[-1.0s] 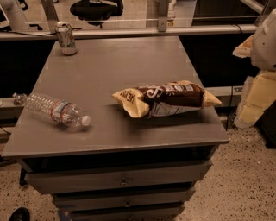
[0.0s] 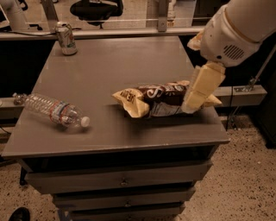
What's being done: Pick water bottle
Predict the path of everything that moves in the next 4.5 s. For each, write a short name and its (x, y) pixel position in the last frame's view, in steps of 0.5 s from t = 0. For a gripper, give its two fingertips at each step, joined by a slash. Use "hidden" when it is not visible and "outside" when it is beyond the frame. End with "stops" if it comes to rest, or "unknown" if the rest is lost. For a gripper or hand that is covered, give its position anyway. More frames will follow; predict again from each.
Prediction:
clear plastic water bottle: (56, 111) (57, 110) (56, 111) (57, 111) (57, 111) (56, 111) (56, 111) (56, 108) (58, 98) (63, 76)
robot gripper: (187, 110)/(188, 46) (138, 105)/(144, 45) (93, 108)/(104, 51) (59, 124)/(74, 70) (42, 133)/(57, 82) (34, 139)/(47, 92) (41, 135)/(51, 101) (49, 125)/(56, 104) (54, 113)/(62, 92) (60, 90)/(67, 70)

